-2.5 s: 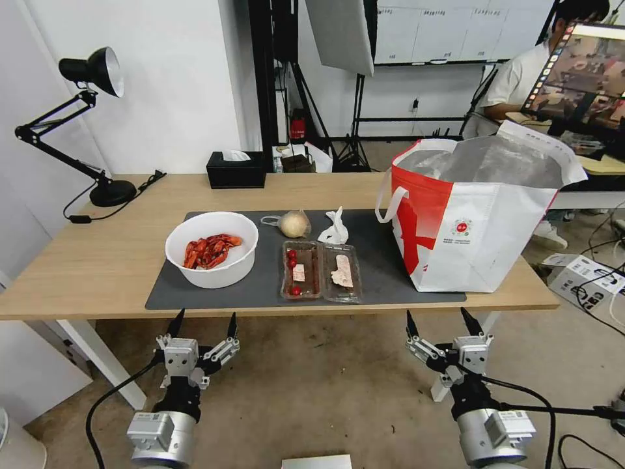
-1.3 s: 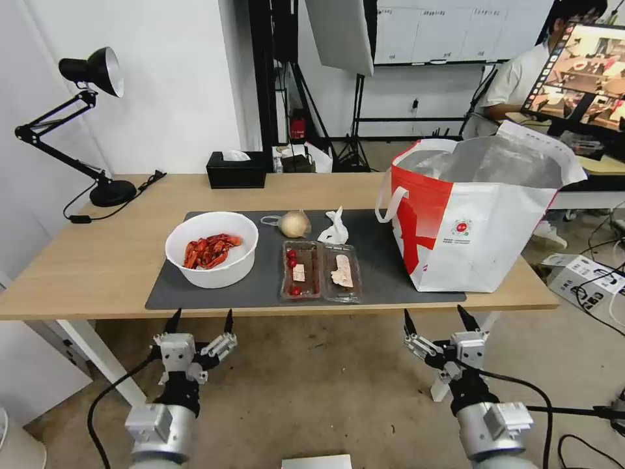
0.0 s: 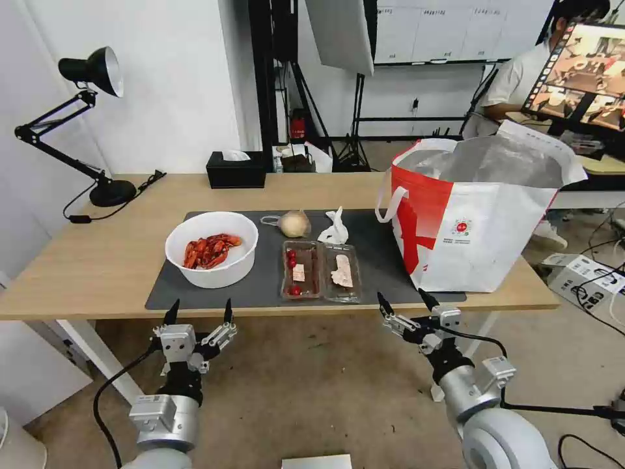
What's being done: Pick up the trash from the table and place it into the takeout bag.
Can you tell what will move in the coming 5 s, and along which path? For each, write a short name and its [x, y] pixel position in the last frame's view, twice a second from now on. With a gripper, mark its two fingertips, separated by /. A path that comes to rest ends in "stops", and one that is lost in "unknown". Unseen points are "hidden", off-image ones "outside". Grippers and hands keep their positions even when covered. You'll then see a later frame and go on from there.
robot's left gripper: [177, 304]/[230, 301] [177, 305]/[231, 305] [180, 313]/[234, 314] [176, 312]/[231, 313] [171, 317]/[226, 318] [169, 326]/[223, 325] [165, 326]/[219, 325] [161, 326]/[216, 325] stops
robot's right gripper: [420, 292]/[380, 296] [422, 295]/[381, 298] [420, 307]/[379, 309] [403, 303]/[366, 301] [359, 302]/[346, 271] [341, 306]/[331, 272] [340, 309]/[330, 274] [339, 306]/[330, 270] [332, 305]/[322, 269] [333, 305]/[323, 269] [336, 302]/[325, 266]

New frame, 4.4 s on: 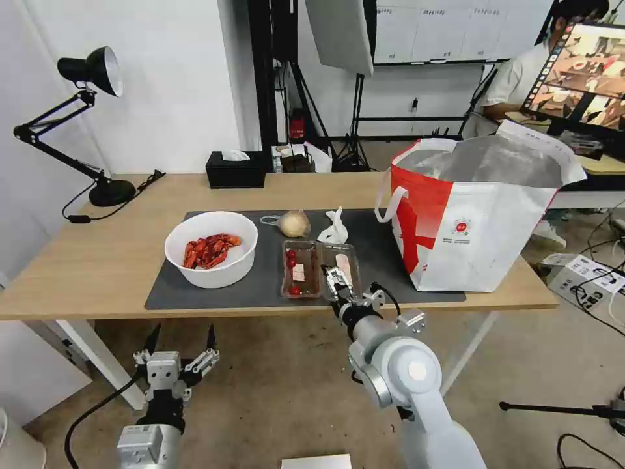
clear plastic clamshell container: [320, 272] [320, 271] [321, 269] [322, 263] [318, 258] [310, 259] [305, 265] stops
robot's right gripper: [332, 303]/[322, 267] [335, 303]/[325, 267] [338, 298]/[328, 263] [351, 280]/[334, 250] [358, 260]/[337, 233] [332, 252]/[310, 226] [294, 261]/[273, 233] [314, 219]/[290, 218] [292, 226]/[288, 228] [293, 240]/[293, 240] [295, 245]/[295, 245]

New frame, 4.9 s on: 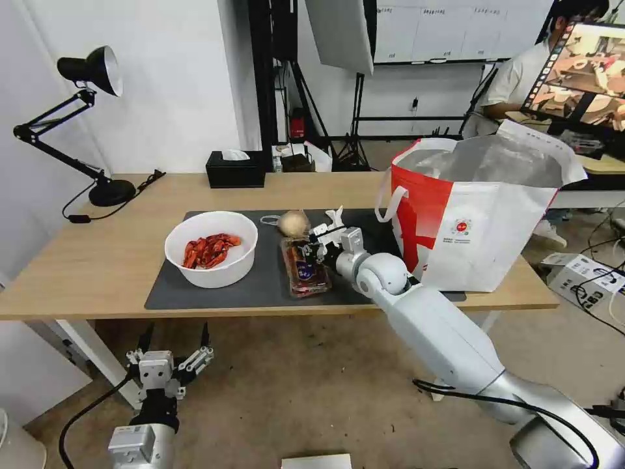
robot's left gripper: [152, 327]/[207, 325] [151, 326]/[207, 324] [154, 317]/[209, 315] [186, 295]/[231, 291] [236, 284]/[267, 273] [251, 288]/[276, 272] [261, 276]/[285, 260] [270, 275]/[294, 259] [276, 281]/[301, 265] [282, 282]/[307, 266] [282, 282]/[306, 266]
robot's right gripper: [295, 245]/[295, 245] [293, 241]/[293, 241] [290, 231]/[290, 231] [292, 242]/[292, 243] [290, 244]/[290, 244] [285, 243]/[285, 244] [290, 241]/[290, 241] [294, 240]/[294, 240] stops

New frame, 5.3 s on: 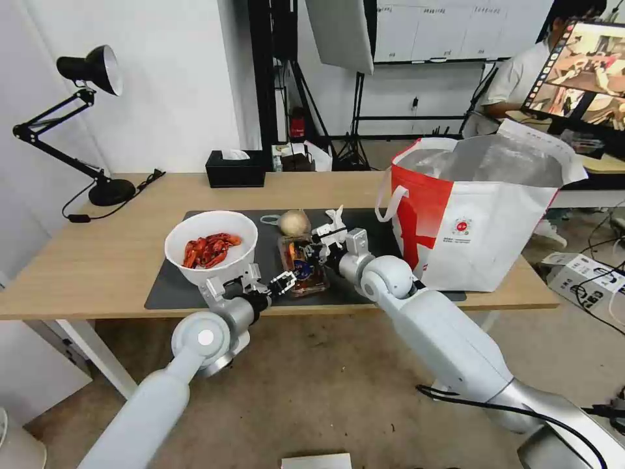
clear plastic clamshell container: [303, 265] [301, 256] [299, 248] [298, 239] [306, 168] [353, 117] [439, 105] [469, 134] hidden hidden hidden
robot's left gripper: [287, 280]/[303, 269] [293, 276]/[296, 274] [294, 270]/[294, 269] [290, 246]/[290, 246] [277, 166]/[277, 166] [343, 118]/[343, 118] [439, 125]/[439, 125] [452, 153]/[454, 153] [438, 147]/[468, 150] [384, 132]/[433, 136] [312, 154]/[355, 166]
robot's right gripper: [296, 244]/[296, 244] [295, 244]/[295, 244] [301, 231]/[301, 231] [351, 218]/[351, 218] [382, 248]/[382, 248] [415, 285]/[397, 289] [431, 306]/[387, 314] [431, 304]/[385, 313] [428, 305]/[383, 314] [436, 296]/[390, 305] [440, 292]/[394, 299]

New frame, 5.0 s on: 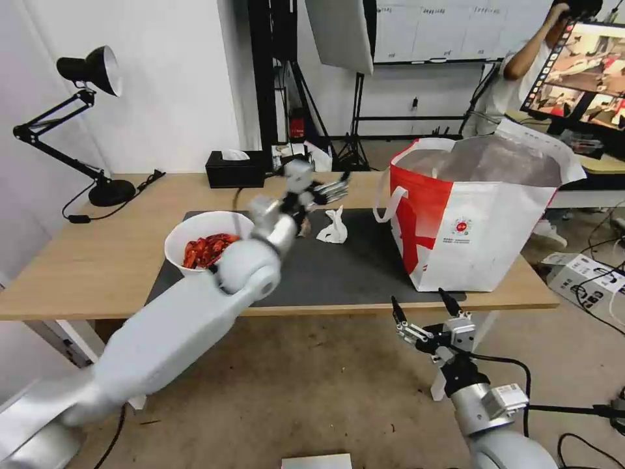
robot's left gripper: [312, 154]/[355, 166] [243, 208]/[285, 217] [176, 284]/[223, 289] [177, 309]/[224, 313] [174, 308]/[221, 312] [171, 303]/[219, 308] [169, 304]/[218, 309] [171, 306]/[219, 309] stops
robot's right gripper: [440, 292]/[394, 299] [439, 293]/[392, 301] [436, 297]/[390, 303] [424, 311]/[382, 317] [410, 299]/[367, 309] [377, 256]/[335, 269] [366, 246]/[327, 247] [356, 238]/[318, 237] [357, 219]/[320, 218] [352, 220]/[316, 219] [352, 223]/[318, 222]

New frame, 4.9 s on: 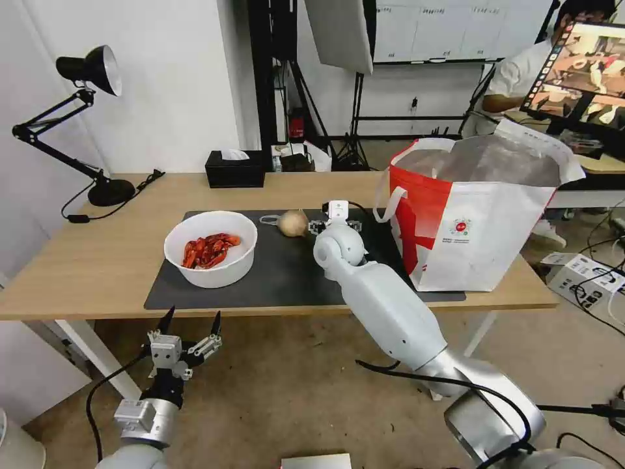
crumpled white tissue: hidden hidden hidden hidden hidden hidden hidden [340, 170] [391, 139] [466, 113] [472, 121]
robot's right gripper: [352, 222]/[318, 222] [348, 226]/[314, 226] [350, 229]/[316, 229] [352, 231]/[319, 230] [343, 231]/[324, 231] [333, 228]/[332, 228] [329, 206]/[329, 206] [332, 185]/[332, 185] [395, 149]/[395, 149] [454, 132]/[454, 132] [479, 138]/[453, 135]

